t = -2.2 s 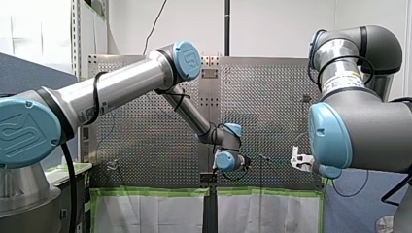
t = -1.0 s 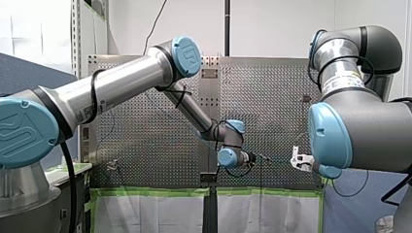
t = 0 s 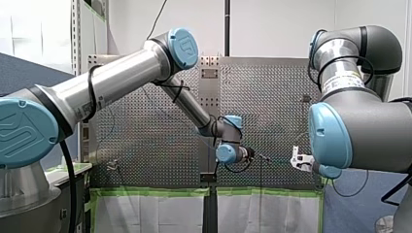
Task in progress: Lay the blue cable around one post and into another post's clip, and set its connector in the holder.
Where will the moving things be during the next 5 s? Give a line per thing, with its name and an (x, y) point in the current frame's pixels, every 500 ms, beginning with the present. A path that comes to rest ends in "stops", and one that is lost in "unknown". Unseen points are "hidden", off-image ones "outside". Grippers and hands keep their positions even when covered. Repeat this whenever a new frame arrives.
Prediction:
robot's left gripper: (252, 156) (253, 142) (251, 128) (245, 113) (238, 97) (221, 96) (206, 103) (191, 114) (184, 125) (171, 135) (166, 145)
robot's right gripper: (305, 160) (305, 160) (304, 160) (302, 160) (300, 160) (300, 160) (299, 160) (297, 160) stops

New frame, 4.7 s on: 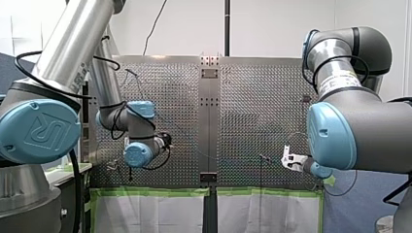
blue cable with connector: (167, 123) (167, 123) (167, 124) (168, 122) (173, 118) (178, 113) (184, 112) (187, 114) stops
robot's left gripper: (168, 140) (166, 149) (177, 141) (175, 144) (175, 145) stops
robot's right gripper: (294, 160) (294, 160) (293, 160) (298, 156) (292, 140) (285, 123) (279, 106) (281, 100) (284, 101) (285, 94) (292, 98)

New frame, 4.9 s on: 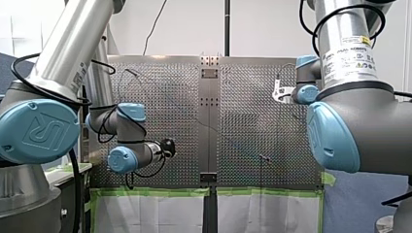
robot's right gripper: (290, 97) (299, 100) (304, 100) (308, 99) (311, 95) (313, 97) (310, 98) stops

